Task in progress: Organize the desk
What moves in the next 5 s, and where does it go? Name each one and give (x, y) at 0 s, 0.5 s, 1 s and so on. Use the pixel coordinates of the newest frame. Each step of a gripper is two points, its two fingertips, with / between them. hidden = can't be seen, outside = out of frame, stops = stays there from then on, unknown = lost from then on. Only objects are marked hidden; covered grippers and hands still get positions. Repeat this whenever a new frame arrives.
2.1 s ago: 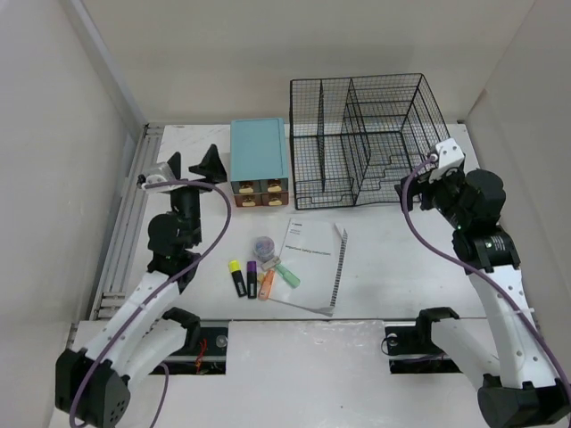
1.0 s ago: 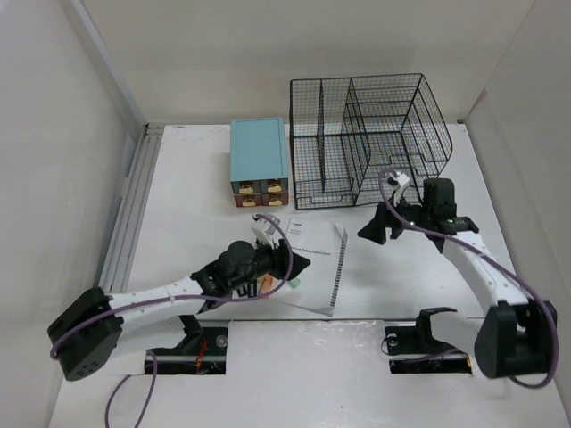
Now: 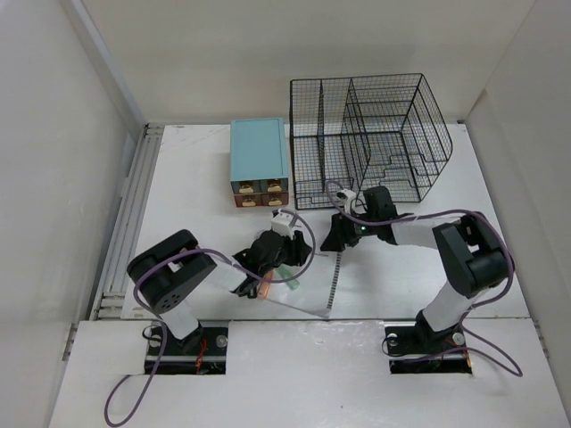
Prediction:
white spiral notebook: (306, 267) (315, 256) (328, 181) (346, 130) (348, 124) (337, 135) stops
robot's left gripper: (300, 244)/(310, 247) (303, 230)/(324, 239) (289, 214)/(310, 222) (283, 222)/(301, 229) (282, 225)/(299, 231) (280, 227)/(296, 233) (262, 224)/(282, 222) (252, 183)/(256, 181) (238, 200)/(254, 194) (238, 202)/(253, 196) (239, 195)/(253, 190)
robot's right gripper: (320, 249)/(327, 244) (331, 239)/(331, 238) (335, 154)/(336, 154) (365, 112)/(366, 112) (367, 99)/(368, 98) (339, 117)/(339, 117) (328, 141)/(353, 135) (326, 131)/(344, 117) (314, 176)/(329, 156) (315, 181)/(328, 161) (313, 183)/(326, 163)

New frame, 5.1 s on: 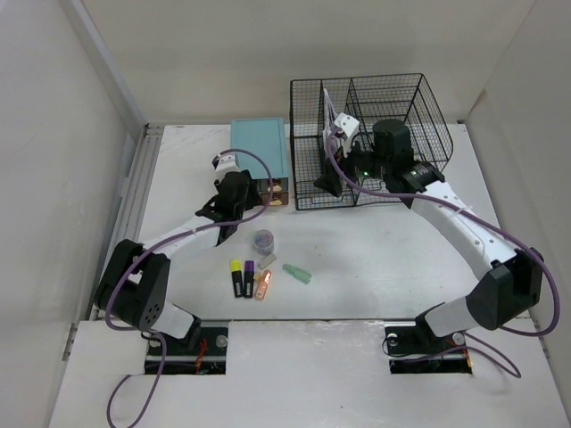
small translucent drawer: (245, 186) (245, 186) (245, 186) (246, 190) (246, 199) stops
robot's left gripper: (241, 194)/(253, 190) (239, 194)/(256, 189) (240, 190)/(251, 187) (242, 194)/(253, 190) (243, 213)/(254, 209) (241, 224)/(266, 215) (222, 208)/(225, 206) (180, 215)/(188, 209) (178, 218)/(187, 211) stops
robot's right gripper: (313, 183)/(326, 163) (314, 184)/(327, 165) (315, 183)/(328, 165) (315, 183)/(328, 165) (315, 184)/(328, 165) (314, 187)/(328, 165) (290, 214)/(294, 200) (268, 256)/(275, 232) (255, 247)/(266, 223) (258, 242)/(266, 227) (260, 238)/(266, 218)

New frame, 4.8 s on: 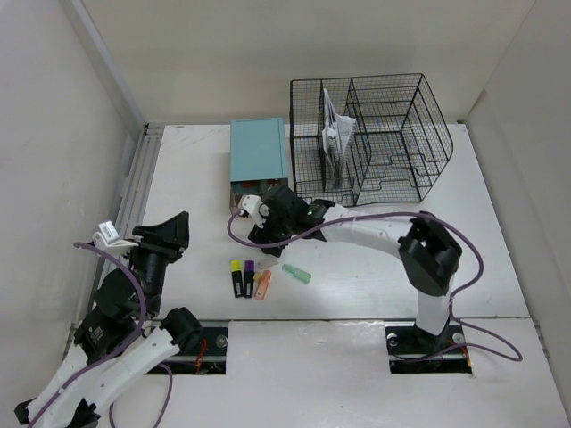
small translucent drawer: (245, 202) (245, 202) (245, 202) (245, 202) (245, 202) (245, 201) (245, 188) stops
robot's left gripper: (176, 219)/(184, 212) (177, 219)/(186, 212) (178, 219)/(187, 212) (182, 218)/(190, 212) (185, 217)/(192, 211) (189, 214)/(192, 212) (225, 230)/(232, 226) (245, 232)/(246, 232) (257, 214)/(263, 208) (274, 193)/(279, 186) (275, 194)/(281, 185)
robot's right gripper: (264, 250)/(270, 233) (245, 210)/(251, 189) (236, 197)/(244, 179) (236, 193)/(245, 173) (239, 190)/(239, 190) (240, 222)/(240, 222) (249, 195)/(249, 195) (261, 190)/(261, 190) (294, 140)/(301, 133) (299, 156)/(305, 149) (305, 149)/(312, 143)

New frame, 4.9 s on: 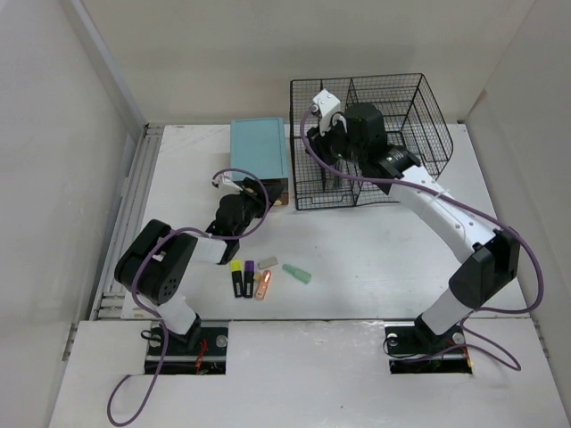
small translucent drawer: (274, 185) (274, 186) (274, 187) (276, 201) stops
robot's left gripper: (276, 193)/(282, 185) (270, 190)/(277, 182) (273, 198)/(277, 193) (268, 221)/(279, 209) (257, 211)/(258, 210) (206, 213)/(214, 212) (186, 227)/(197, 226) (184, 228)/(196, 227) stops
robot's right gripper: (305, 149)/(312, 143) (306, 154)/(312, 147) (306, 156)/(313, 149) (294, 207)/(303, 183) (304, 261)/(308, 243) (295, 279)/(299, 260) (288, 279)/(293, 263) (289, 269)/(290, 264) (256, 194)/(258, 188) (257, 185)/(260, 179) (259, 188)/(267, 173)

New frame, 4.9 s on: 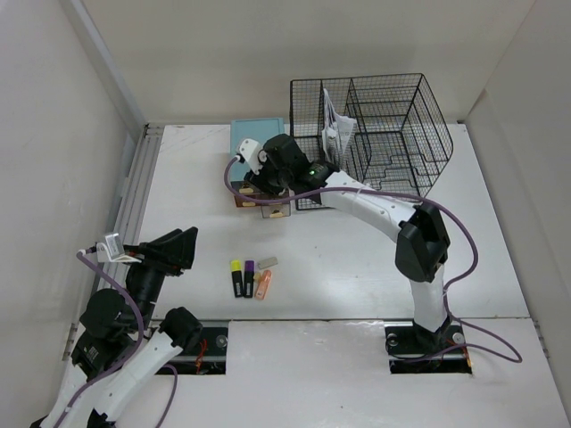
robot's right gripper: (259, 186)/(266, 174) (261, 200)/(262, 193) (278, 271)/(271, 261) (270, 286)/(263, 279) (268, 287)/(260, 280) (263, 291)/(258, 286) (258, 276)/(254, 270) (254, 205)/(255, 197) (267, 192)/(270, 186) (267, 192)/(267, 192) (267, 207)/(267, 207)

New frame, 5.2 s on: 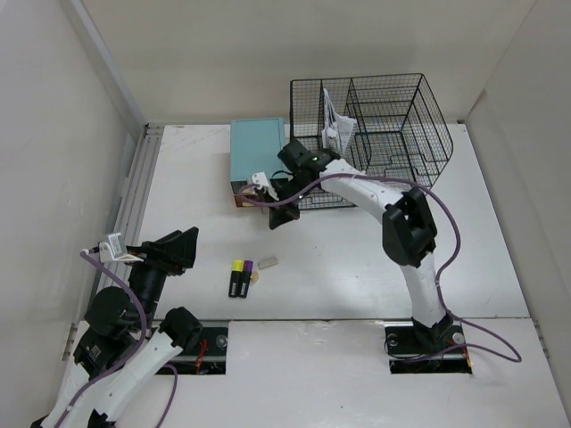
small translucent drawer: (275, 202) (275, 194) hidden (274, 185) stops
small translucent drawer: (248, 200) (248, 200) (248, 200) (248, 200) (248, 200) (248, 200) (248, 200) (248, 200) (249, 211) stops
robot's left gripper: (180, 230)/(194, 227) (180, 230)/(194, 227) (179, 230)/(192, 226) (211, 231)/(224, 226) (237, 224)/(240, 220) (244, 210)/(250, 202) (246, 206)/(250, 199) (247, 203)/(249, 199) (246, 228)/(249, 224) (239, 221)/(246, 212) (207, 188)/(212, 187)
robot's right gripper: (270, 228)/(270, 228) (269, 214)/(269, 214) (269, 196)/(269, 196) (274, 194)/(275, 193) (286, 155)/(296, 133) (300, 155)/(305, 144) (299, 156)/(303, 145) (298, 158)/(302, 147) (295, 164)/(301, 150) (288, 188)/(295, 157) (269, 233)/(266, 219)

